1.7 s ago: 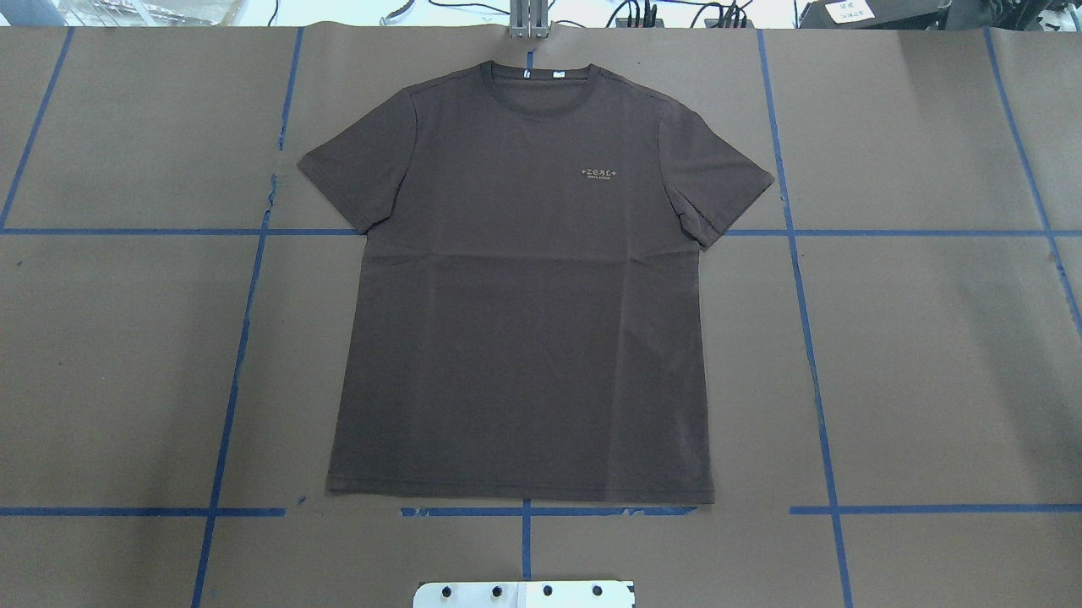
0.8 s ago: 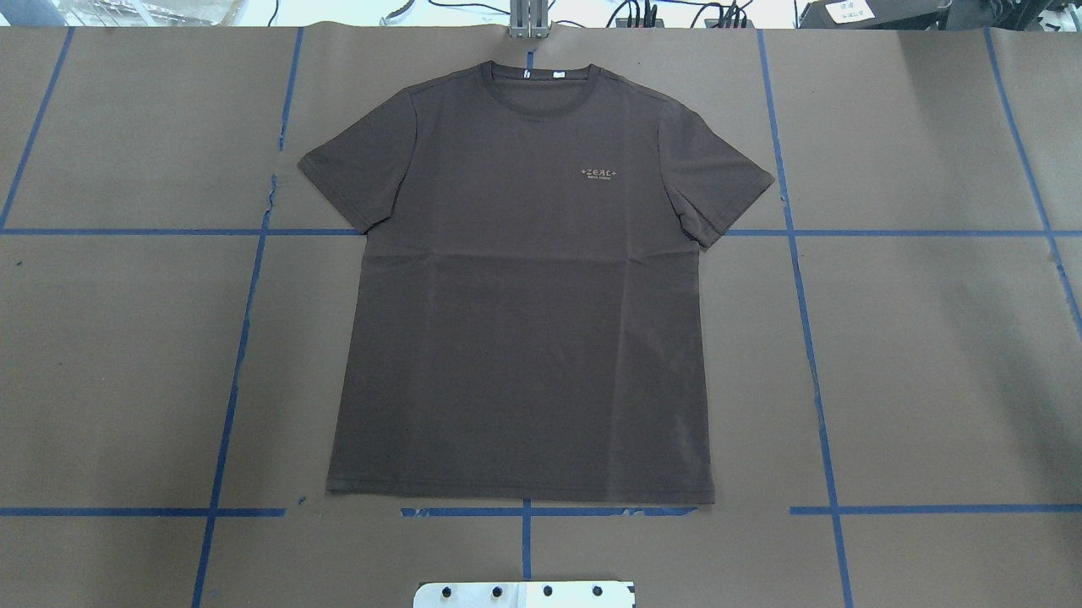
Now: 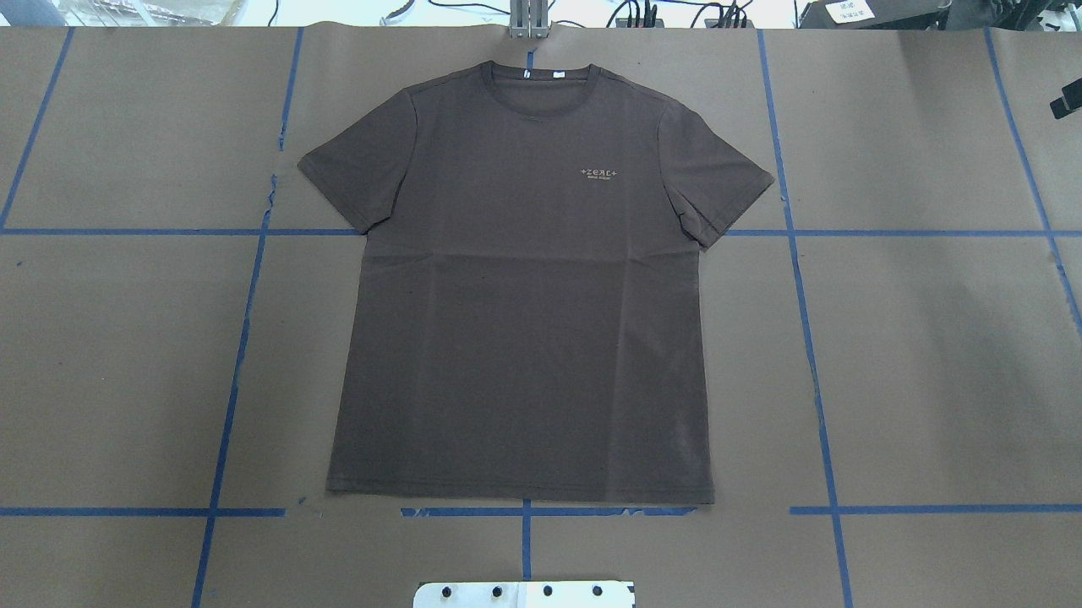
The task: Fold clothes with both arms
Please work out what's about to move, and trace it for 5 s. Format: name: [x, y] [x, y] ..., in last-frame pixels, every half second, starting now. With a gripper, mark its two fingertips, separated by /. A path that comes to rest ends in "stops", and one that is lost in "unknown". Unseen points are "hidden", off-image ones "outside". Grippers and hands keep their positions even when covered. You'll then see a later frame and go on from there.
robot's right gripper: [1052, 111]/outside [878, 129]/[939, 121] [785, 132]/[822, 133] [756, 155]/[788, 155] [748, 170]/[778, 170] [751, 175]/[781, 175] [751, 179]/[779, 179] [758, 177]/[762, 177] [732, 159]/[732, 159] [647, 155]/[647, 155] [627, 158]/[627, 158]

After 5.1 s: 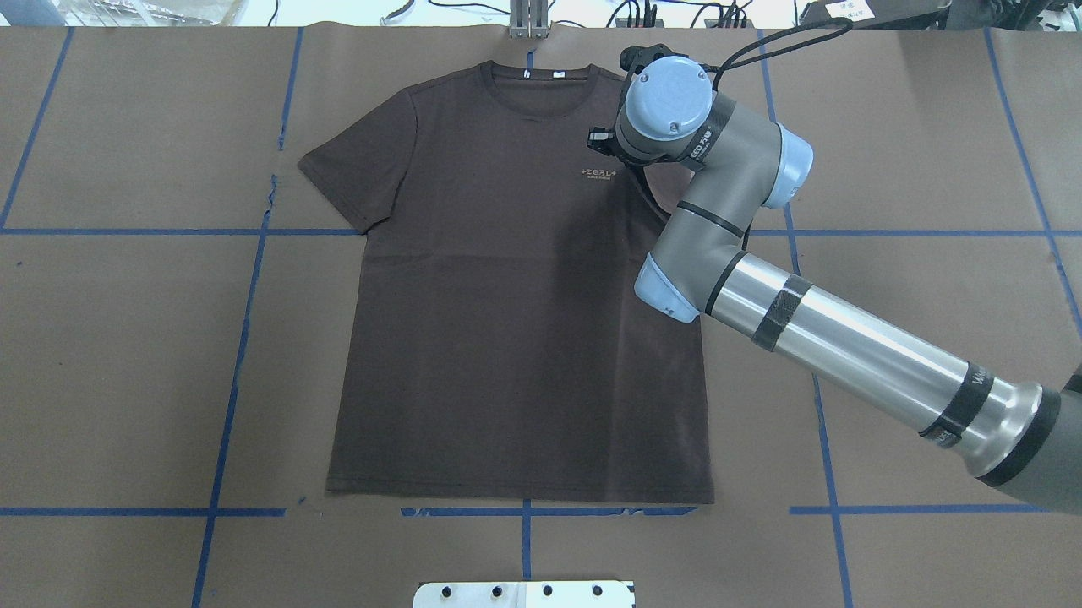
robot's left gripper: outside outside outside outside/[19, 95] [153, 101]/[205, 106] [250, 127]/[284, 125] [279, 147]/[310, 145] [288, 162]/[316, 161] [293, 164]/[318, 163] [298, 168]/[321, 167] [314, 165]/[315, 165]
robot's right gripper: [625, 157]/[625, 157] [605, 145]/[627, 149] [612, 88]/[669, 95] [756, 44]/[816, 45] [859, 48]/[919, 47] [874, 59]/[933, 58] [877, 63]/[936, 61] [882, 67]/[941, 66] stops

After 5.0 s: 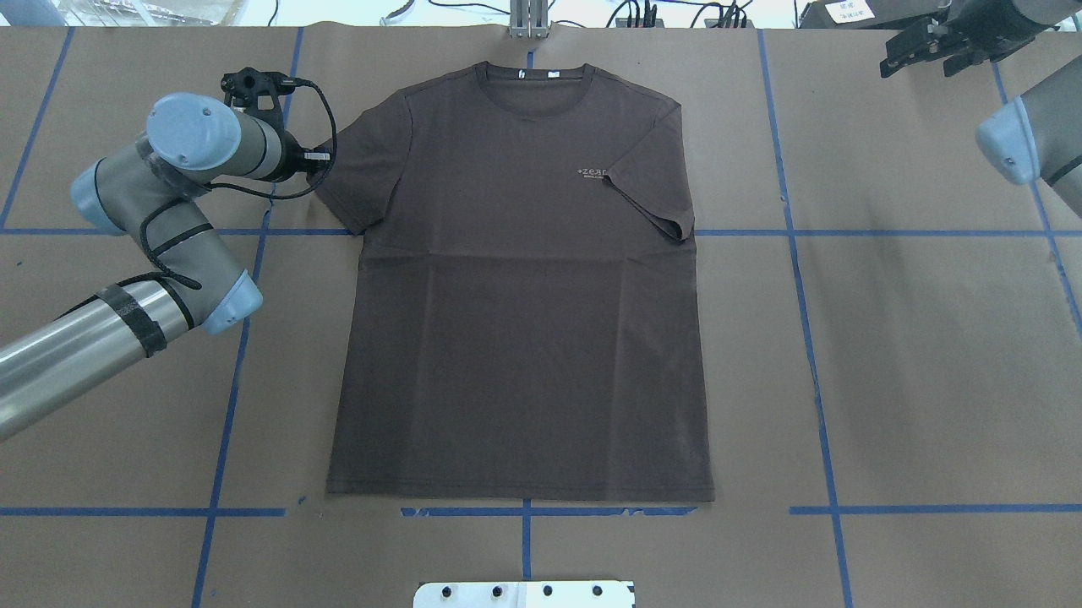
robot's left gripper: [314, 165]/[315, 165] [350, 140]/[351, 140] [406, 142]/[408, 142] [412, 147]/[418, 147] [373, 153]/[431, 154] [359, 235]/[423, 235] [351, 374]/[412, 366] [339, 457]/[381, 446] [326, 474]/[364, 465] [325, 478]/[360, 470] [328, 478]/[357, 471]
robot's right gripper: [884, 71]/[943, 70] [883, 72]/[943, 70] [882, 73]/[941, 71] [874, 76]/[933, 74] [803, 105]/[863, 109] [738, 244]/[798, 258] [704, 394]/[766, 415] [692, 430]/[759, 453] stops

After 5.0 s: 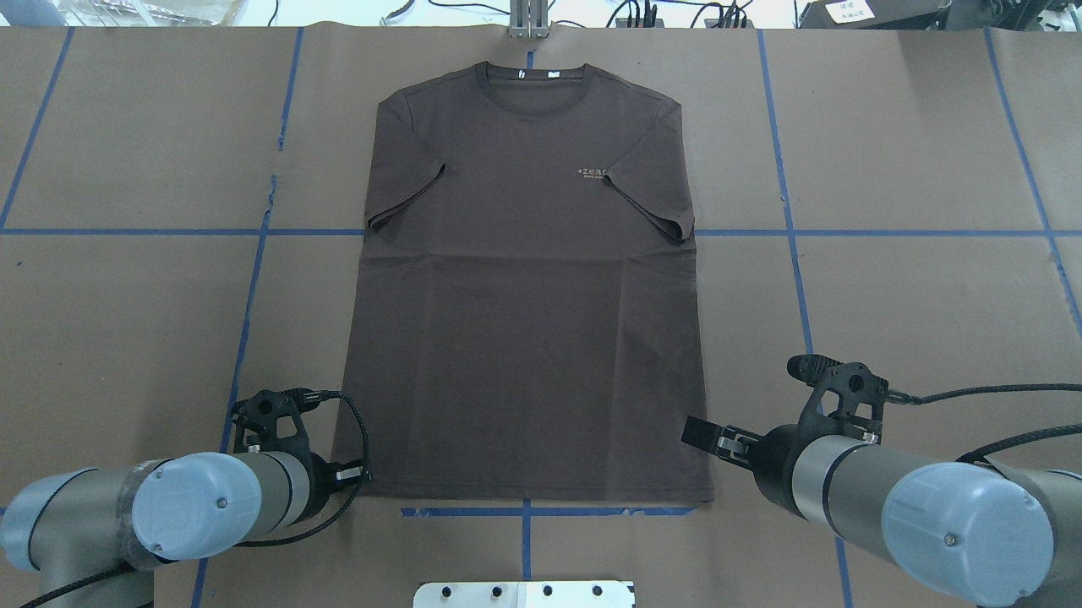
dark brown T-shirt: [524, 289] [524, 289] [528, 289] [529, 289] [529, 289] [529, 289] [529, 289] [529, 289] [530, 294] [534, 336] [530, 335]
robot's left gripper: [328, 478]/[357, 471] [347, 475]/[348, 475] [368, 473]/[369, 473] [379, 473]/[379, 473] [381, 472]/[382, 472] [382, 471]/[383, 471] [382, 470]/[383, 470] [382, 470]/[383, 470] [386, 473]/[386, 473] [363, 510]/[364, 510] [332, 463]/[333, 462]
robot's right gripper: [692, 430]/[760, 452] [692, 432]/[759, 455] [689, 457]/[738, 478] [681, 491]/[729, 510] [685, 487]/[731, 504] [690, 479]/[731, 494] [692, 479]/[728, 493] [690, 481]/[706, 487] [695, 473]/[696, 473] [747, 483]/[749, 484] [757, 459]/[758, 460]

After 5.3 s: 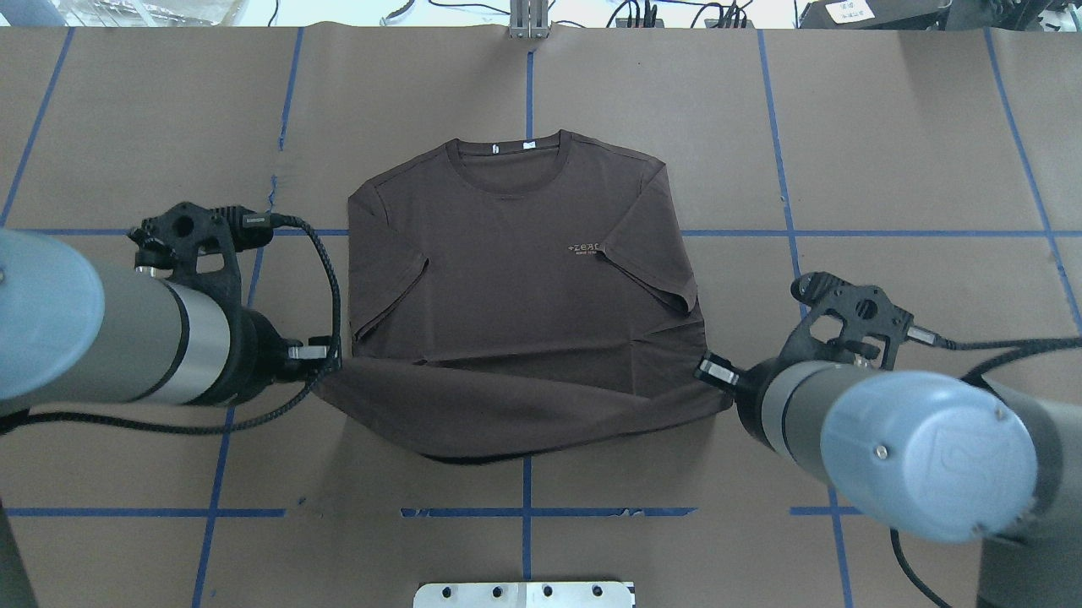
dark brown T-shirt: [524, 302] [520, 286] [516, 271] [513, 258] stops
robot's left gripper: [315, 369]/[316, 369] [312, 227]/[313, 227] [330, 184]/[330, 184] [339, 184]/[340, 184] [339, 194]/[340, 194] [324, 196]/[362, 199] [307, 244]/[368, 248] [345, 342]/[384, 337] [347, 358]/[383, 353] [343, 360]/[379, 355] [353, 361]/[373, 358]
robot's right gripper: [735, 384]/[737, 385] [722, 253]/[724, 254] [687, 184]/[688, 185] [667, 160]/[668, 161] [670, 165]/[671, 166] [657, 159]/[682, 166] [657, 149]/[717, 158] stops

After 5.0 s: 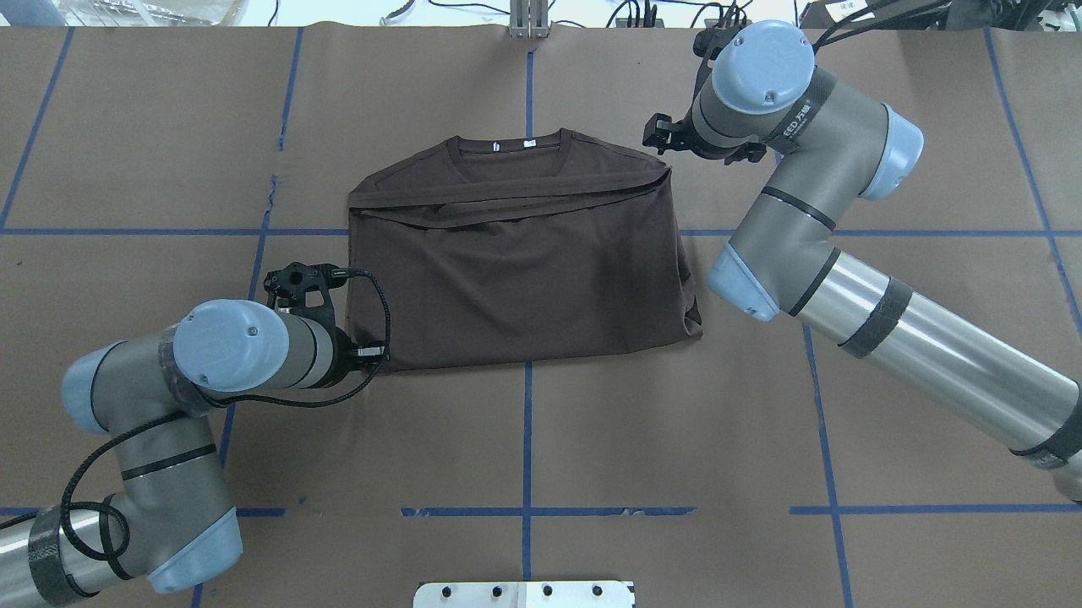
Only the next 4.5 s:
dark brown T-shirt: [519, 255] [519, 254] [492, 235] [463, 214] [433, 193] stops
robot's left gripper: [353, 361]/[373, 358] [360, 353]/[361, 353] [292, 247]/[293, 247] [286, 123]/[287, 123] [257, 77]/[282, 82] [224, 75]/[281, 90] stops
robot's right gripper: [663, 150]/[724, 159] [663, 151]/[724, 159] [664, 151]/[724, 160] [660, 148]/[721, 158] [632, 154]/[693, 167] [562, 173]/[617, 188] [535, 204]/[585, 214] [555, 225]/[585, 231] [557, 233]/[586, 238] [558, 241]/[581, 245]

